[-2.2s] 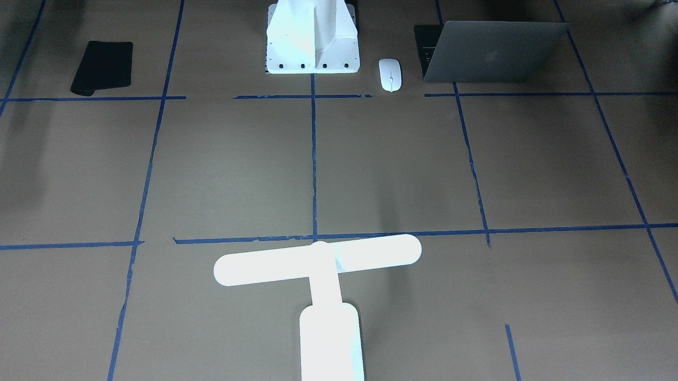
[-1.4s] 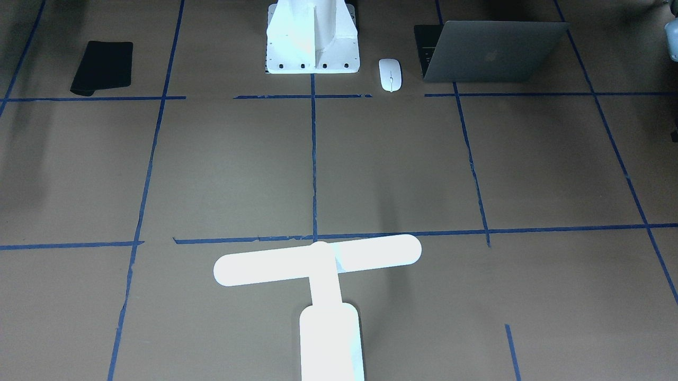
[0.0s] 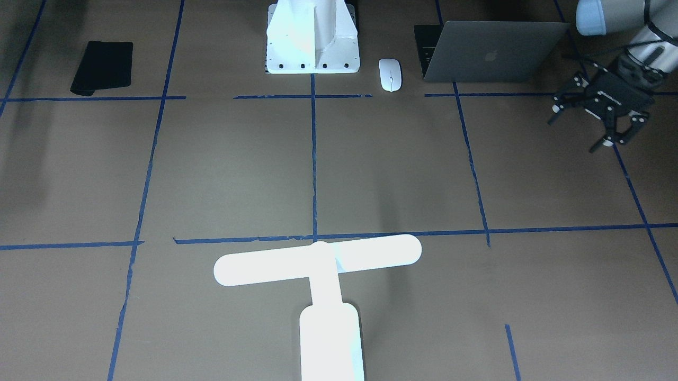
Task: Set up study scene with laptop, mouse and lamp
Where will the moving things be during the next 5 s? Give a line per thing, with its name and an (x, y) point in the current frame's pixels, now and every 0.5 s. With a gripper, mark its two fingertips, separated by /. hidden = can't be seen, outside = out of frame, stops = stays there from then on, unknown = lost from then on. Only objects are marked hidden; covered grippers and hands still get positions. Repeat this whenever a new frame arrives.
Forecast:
gray laptop: (485, 52) (485, 52) (485, 52) (485, 52) (485, 52) (485, 52) (487, 54) (498, 63) (504, 76) (489, 109) (475, 142)
robot's left gripper: (587, 146)/(549, 120) (539, 84)/(513, 54) (520, 56)/(506, 24) (510, 46)/(502, 13) (508, 44)/(501, 12) (508, 48)/(502, 17) (502, 43)/(500, 31) (506, 45)/(505, 43) (531, 62)/(531, 60) (516, 83)/(515, 81) (488, 129)/(488, 127)

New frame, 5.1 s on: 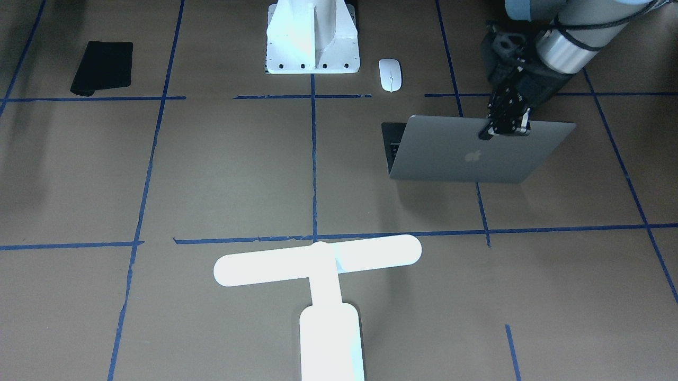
gray laptop: (471, 149) (430, 181) (388, 212) (383, 220) (379, 224) stops
robot's left gripper: (481, 139)/(480, 137) (438, 175)/(438, 172) (388, 215)/(388, 212) (381, 230)/(381, 226) (389, 236)/(387, 222) (430, 242)/(419, 205) (495, 234)/(474, 194) (568, 218)/(535, 182) (658, 188)/(613, 166) (674, 170)/(630, 154) (677, 168)/(633, 153)
robot's right gripper: outside outside outside outside outside outside outside outside (12, 134)/outside (57, 109)/(16, 111) (76, 87)/(39, 89)

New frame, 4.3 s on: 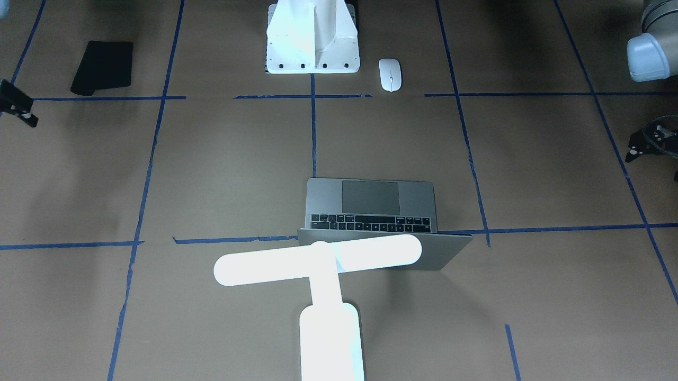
black mouse pad: (104, 67) (104, 67) (104, 67) (104, 67) (104, 67) (106, 66) (109, 65) (115, 72) (123, 88) (131, 103) (153, 127)
robot's left gripper: (674, 175)/(629, 158) (676, 169)/(633, 154) (677, 167)/(633, 152) (677, 165)/(633, 149) (677, 160)/(632, 145) (676, 156)/(631, 140) stops
robot's right gripper: (42, 123)/outside (67, 96)/(28, 98) (85, 84)/(50, 85) (100, 81)/(67, 80) (90, 71)/(59, 72) (98, 73)/(68, 76) (102, 79)/(80, 80) (94, 81)/(92, 81) (96, 81)/(96, 81) (109, 102)/(108, 102) (122, 135)/(122, 135)

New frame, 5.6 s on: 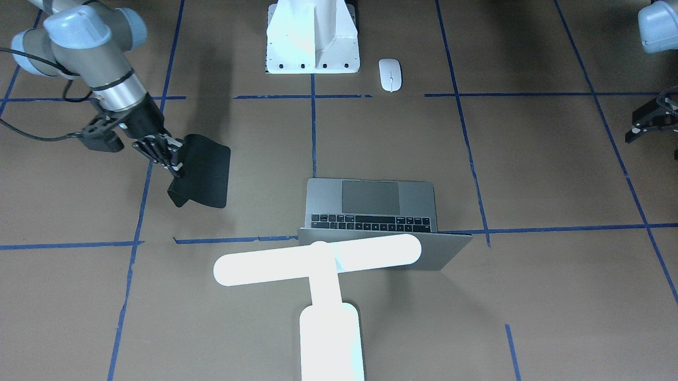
black mouse pad: (201, 171) (218, 189) (234, 207) (251, 225) stops
robot's left gripper: (674, 155)/(629, 139) (671, 155)/(627, 139) (671, 153)/(627, 137) (669, 152)/(625, 137) (634, 134)/(590, 121) (561, 108)/(520, 94) (508, 80)/(469, 71) (455, 72)/(419, 68) (421, 64)/(389, 62) (406, 69)/(376, 68) (403, 73)/(373, 72)
robot's right gripper: (184, 179)/(184, 179) (229, 216)/(229, 215) (241, 231)/(241, 231) (236, 237)/(216, 233) (193, 233)/(150, 229) (96, 199)/(40, 203) outside outside outside stops

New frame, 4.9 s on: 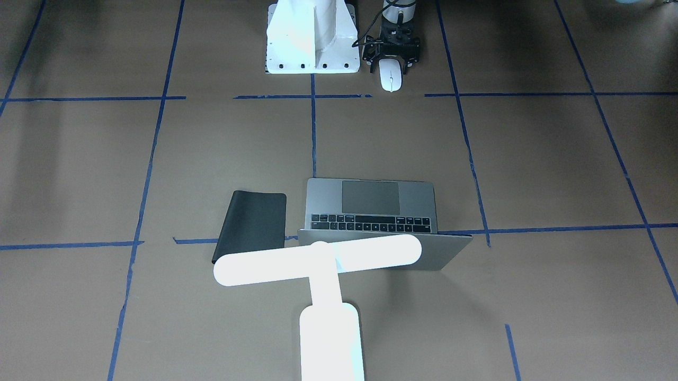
white computer mouse: (390, 74) (388, 72) (386, 70) (378, 76) (370, 83) (337, 117) (298, 158) (259, 200) (240, 224) stops
robot's left gripper: (403, 73)/(373, 72) (401, 73)/(374, 72) (396, 71)/(375, 69) (394, 74)/(373, 72) (382, 84)/(359, 82) (349, 117)/(325, 115) (304, 156)/(279, 155) (265, 199)/(238, 199) (254, 221)/(227, 221) (255, 219)/(215, 217) (257, 216)/(215, 213)

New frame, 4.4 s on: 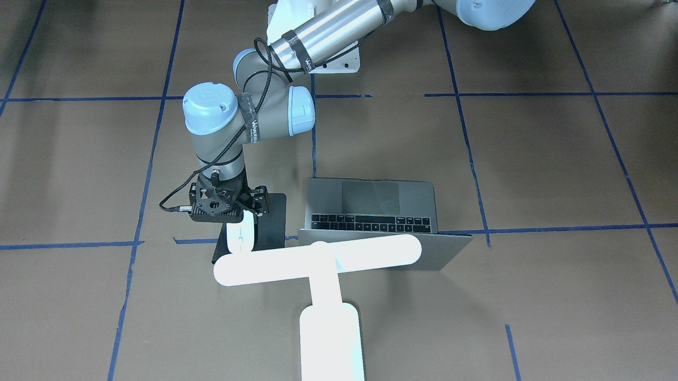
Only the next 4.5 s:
robot's left gripper: (256, 220)/(217, 218) (255, 217)/(212, 214) (300, 199)/(258, 194) (391, 186)/(351, 175) (522, 191)/(481, 175) (650, 170)/(606, 157) outside/(664, 126) outside/(677, 117) outside outside/(677, 110)

